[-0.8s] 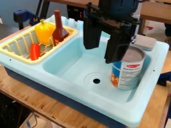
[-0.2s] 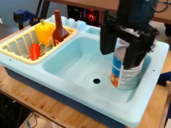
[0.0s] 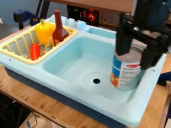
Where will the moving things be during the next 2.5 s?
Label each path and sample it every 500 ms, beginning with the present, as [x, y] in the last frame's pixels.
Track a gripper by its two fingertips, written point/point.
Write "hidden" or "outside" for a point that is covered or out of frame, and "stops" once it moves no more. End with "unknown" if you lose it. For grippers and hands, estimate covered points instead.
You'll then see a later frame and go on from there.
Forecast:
toy food can: [127, 67] [127, 67] [124, 66] [116, 63] [107, 61] [101, 58]
black robot gripper: [123, 54]/[145, 68] [140, 55]/[161, 70] [145, 56]/[166, 71] [134, 57]/[154, 70] [123, 58]/[142, 70] [114, 58]/[132, 69]

